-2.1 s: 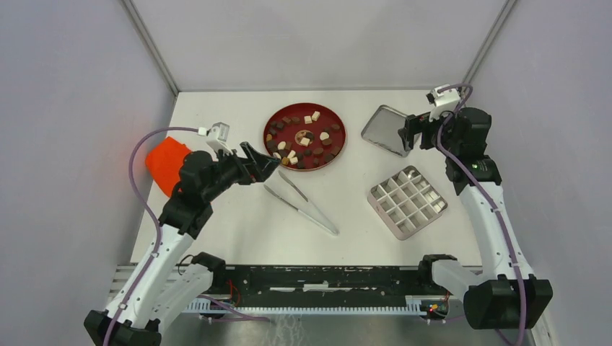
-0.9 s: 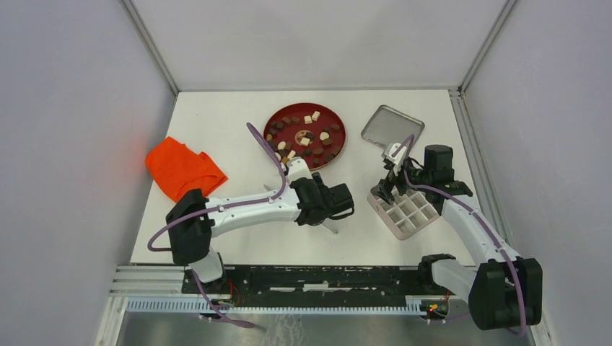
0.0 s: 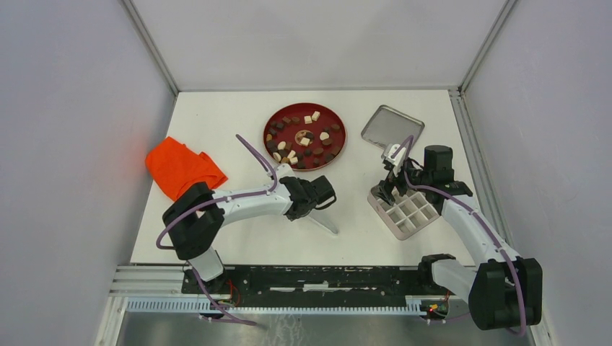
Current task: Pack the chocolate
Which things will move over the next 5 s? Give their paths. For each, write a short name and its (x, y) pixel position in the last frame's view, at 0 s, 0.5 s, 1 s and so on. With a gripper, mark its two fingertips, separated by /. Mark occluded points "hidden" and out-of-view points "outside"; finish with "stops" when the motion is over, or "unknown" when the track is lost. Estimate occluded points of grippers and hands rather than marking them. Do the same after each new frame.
metal tongs with white handle: (301, 203) (301, 205) (308, 209) (336, 190) (349, 164) (353, 157) (358, 155) stops
robot's left gripper: (294, 209)/(303, 204) (291, 213)/(294, 211) (294, 208)/(294, 208) (332, 190)/(332, 190) (348, 165)/(348, 165) (358, 156)/(358, 156) (362, 157)/(362, 157) (364, 159)/(364, 159) (360, 156)/(362, 159) (324, 152)/(328, 160) (346, 180)/(350, 198)
robot's right gripper: (372, 191)/(384, 168) (371, 192)/(383, 169) (369, 196)/(379, 173) (363, 194)/(368, 170) (362, 181)/(366, 159) (353, 160)/(354, 146) (352, 156)/(353, 148) (351, 157)/(351, 156) stops

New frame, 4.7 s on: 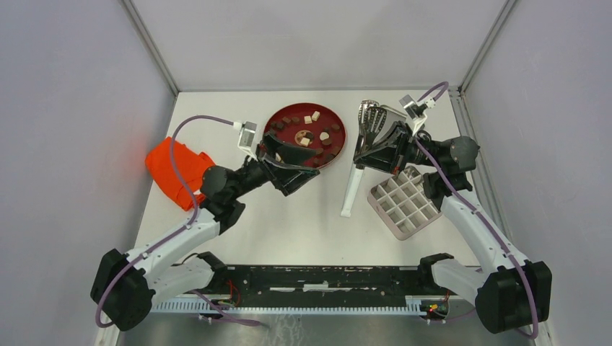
robot's left gripper: (317, 152)/(320, 168) (353, 176)/(359, 195) (351, 164)/(358, 182) (363, 171)/(367, 186) (368, 168)/(371, 181) (369, 163)/(372, 174) (371, 165)/(373, 172) (370, 165)/(373, 173) (371, 166)/(373, 172) (371, 166)/(373, 172) (366, 165)/(367, 170)

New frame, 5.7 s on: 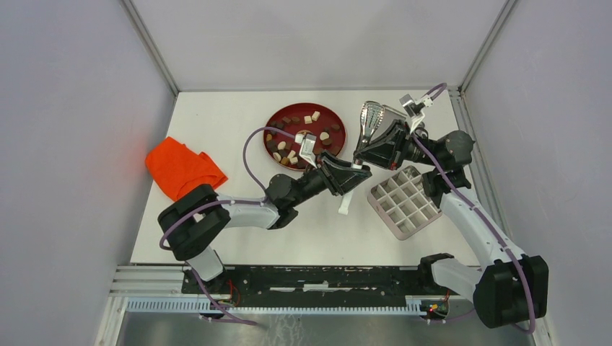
metal tongs with white handle: (361, 154) (362, 147) (363, 147) (362, 149) (346, 146) (323, 147) (310, 150) (309, 151) stops
robot's left gripper: (369, 167)/(371, 172) (368, 163)/(370, 169) (369, 164)/(370, 168) (370, 166)/(371, 170) (355, 162)/(356, 165) (324, 160)/(329, 161) (307, 162)/(315, 162) (303, 161)/(311, 161) stops
robot's right gripper: (354, 152)/(354, 151) (357, 147)/(357, 146) (358, 147)/(358, 146) (358, 149)/(358, 144) (361, 156)/(362, 145) (379, 155)/(384, 144) (383, 168)/(389, 158) stops

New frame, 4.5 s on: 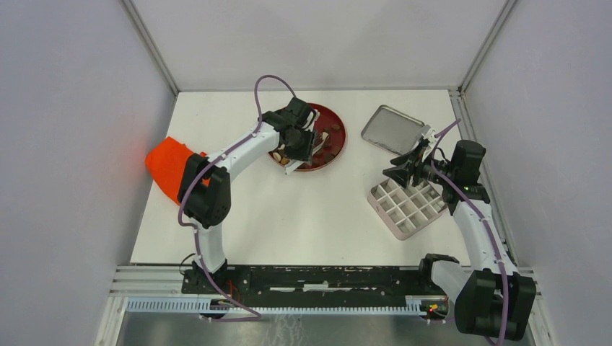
metal tongs with white handle: (308, 153) (307, 154) (307, 154) (306, 154) (306, 154) (310, 152) (326, 157) (349, 174) (357, 182) (361, 188) (363, 191)
brown chocolate piece: (321, 141) (321, 142) (321, 142) (321, 142) (320, 142) (325, 138) (349, 139) (380, 156) (388, 162) (390, 165) (392, 168)
robot's left gripper: (302, 162)/(310, 163) (301, 163)/(310, 164) (302, 164)/(311, 166) (301, 164)/(310, 165) (301, 165)/(308, 167) (302, 159)/(310, 160) (320, 165)/(327, 167) (344, 190)/(350, 194) (352, 195)/(358, 200) (354, 197)/(361, 202) (359, 204)/(366, 210)
robot's right gripper: (384, 170)/(390, 161) (383, 171)/(390, 161) (383, 171)/(390, 161) (383, 171)/(389, 162) (383, 171)/(389, 162) (383, 171)/(389, 162) (384, 172)/(390, 162) (395, 169)/(403, 160) (398, 167)/(407, 159) (399, 166)/(409, 159) (402, 165)/(412, 157)

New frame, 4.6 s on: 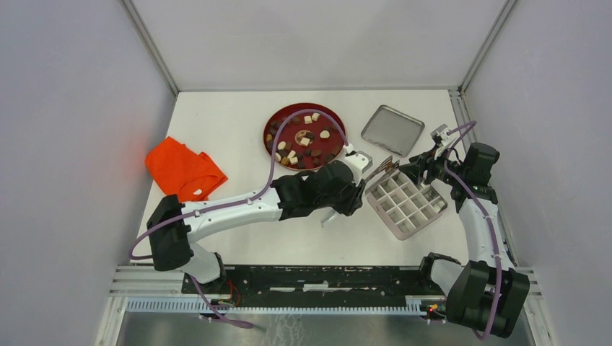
metal tongs with white handle: (361, 189) (364, 192) (366, 194) (359, 196) (355, 202) (356, 203) (356, 203) (356, 203) (357, 199) (358, 196) (334, 174)
brown chocolate piece: (390, 165) (392, 169) (394, 172) (385, 177) (377, 186) (378, 187) (378, 187) (378, 189) stops
robot's left gripper: (354, 199)/(361, 204) (360, 205)/(366, 211) (360, 203)/(367, 208) (352, 201)/(359, 206) (348, 212)/(355, 217) (348, 213)/(355, 217) (349, 211)/(356, 216) (348, 212)/(355, 217) (348, 212)/(356, 217) (349, 206)/(357, 210) (315, 174)/(322, 176)

